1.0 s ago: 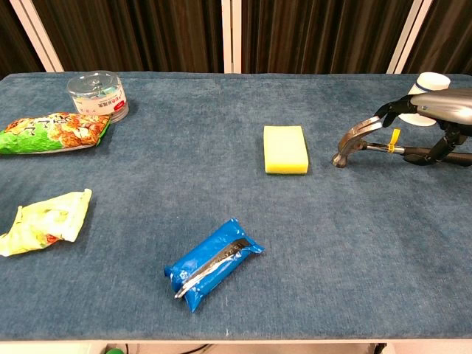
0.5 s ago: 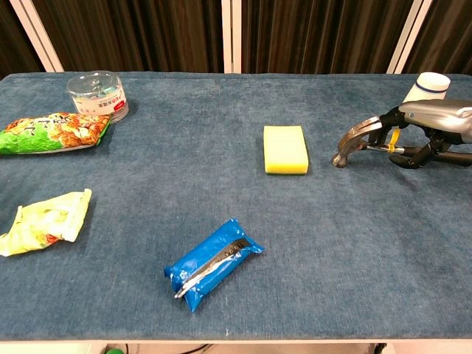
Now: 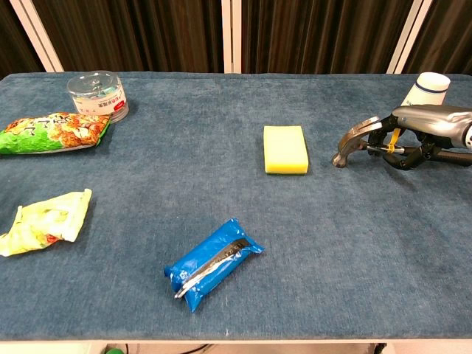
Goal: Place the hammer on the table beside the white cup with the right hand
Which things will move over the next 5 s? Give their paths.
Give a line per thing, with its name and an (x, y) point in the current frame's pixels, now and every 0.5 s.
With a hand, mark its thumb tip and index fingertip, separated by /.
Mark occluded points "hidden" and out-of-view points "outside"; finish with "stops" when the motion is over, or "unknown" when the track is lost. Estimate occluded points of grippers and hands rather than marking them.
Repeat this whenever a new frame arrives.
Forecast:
claw hammer with black handle: (401, 150) (401, 149) (401, 135) (398, 120) (375, 114) (338, 125) (336, 128) (375, 105) (389, 114) (388, 126) (388, 128)
right five-fingered robot hand: (384, 156)/(370, 153) (386, 154)/(377, 158) (384, 142)/(377, 152) (383, 127)/(372, 136) (358, 124)/(347, 131) (324, 133)/(315, 143) (322, 136)/(313, 146) (359, 113)/(349, 121) (372, 121)/(364, 128) (364, 133)/(355, 91) outside

